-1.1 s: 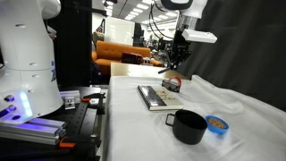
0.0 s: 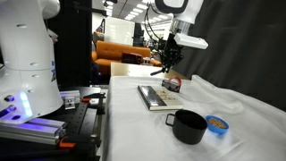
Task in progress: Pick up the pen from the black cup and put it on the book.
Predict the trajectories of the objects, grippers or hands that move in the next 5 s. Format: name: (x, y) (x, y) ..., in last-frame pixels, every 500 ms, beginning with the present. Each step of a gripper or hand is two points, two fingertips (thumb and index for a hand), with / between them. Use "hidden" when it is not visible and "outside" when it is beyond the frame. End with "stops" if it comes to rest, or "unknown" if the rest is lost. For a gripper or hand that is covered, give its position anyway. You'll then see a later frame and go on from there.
blue and black pen: (159, 72) (156, 81) (160, 91) (160, 90) (160, 87) (160, 87) (158, 90) (156, 94) (154, 98) stops
human hand: outside (67, 44)/(71, 47) (70, 44)/(74, 47) (71, 47)/(75, 49) (72, 47)/(75, 49) (73, 52)/(76, 54) (69, 48)/(74, 50) (65, 44)/(71, 45) (62, 39)/(69, 41) (59, 35)/(65, 37) (56, 31)/(62, 34)
gripper: (167, 73)/(164, 72) (163, 81)/(160, 81) (167, 93)/(165, 92) (166, 93)/(164, 93) (167, 89)/(165, 89) (167, 88)/(164, 88) (161, 99)/(159, 99) (161, 103)/(158, 103) (161, 103)/(158, 103) (161, 103)/(158, 103) (163, 102)/(156, 102)

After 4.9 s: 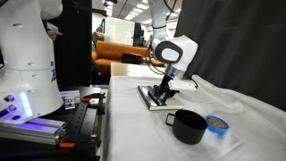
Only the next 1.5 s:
human hand: (56, 32)/(62, 34) (56, 30)/(63, 31) (55, 24)/(62, 26) outside
gripper: (163, 102)/(156, 102) (167, 101)/(155, 101) (173, 100)/(160, 100) (184, 90)/(171, 92)

